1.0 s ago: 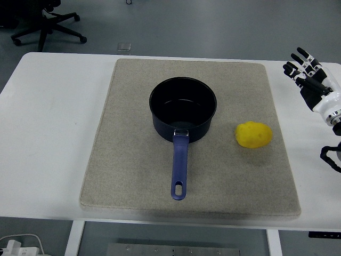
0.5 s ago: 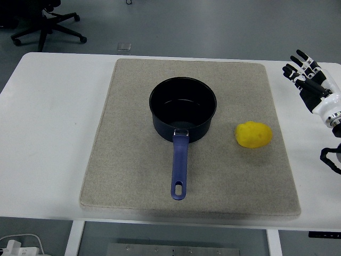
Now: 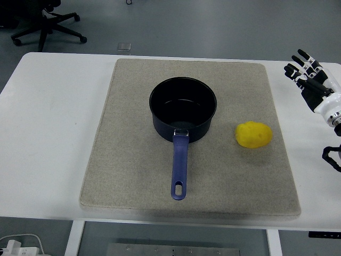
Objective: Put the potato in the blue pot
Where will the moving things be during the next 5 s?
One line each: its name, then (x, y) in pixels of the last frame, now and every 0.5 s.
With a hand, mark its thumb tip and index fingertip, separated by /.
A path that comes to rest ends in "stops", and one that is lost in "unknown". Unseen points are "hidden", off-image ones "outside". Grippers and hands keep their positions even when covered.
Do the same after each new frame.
five-fingered robot hand: (285, 68)/(288, 65) (299, 63)/(303, 59) (302, 61)/(309, 58) (301, 61)/(308, 58) (300, 64)/(307, 60) (293, 69)/(301, 62) (292, 101)/(301, 77) (279, 136)/(276, 99) (262, 146)/(254, 106) (254, 145)/(244, 106) (249, 146)/(238, 107)

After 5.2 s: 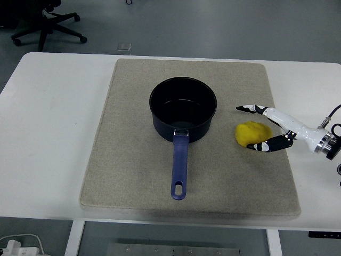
yellow potato: (254, 134) (252, 132) (252, 124) (257, 109) (256, 64) (200, 75) (169, 91) (177, 90) (176, 97) (173, 115) (173, 115)
five-fingered robot hand: (247, 146)/(237, 108) (249, 148)/(238, 116) (248, 139)/(237, 113) (253, 124)/(243, 97) (251, 80)/(241, 49) (198, 91)/(184, 61) (168, 106)/(153, 79) (176, 105)/(161, 79) (183, 98)/(169, 67) (205, 81)/(198, 46) (238, 46)/(253, 27)

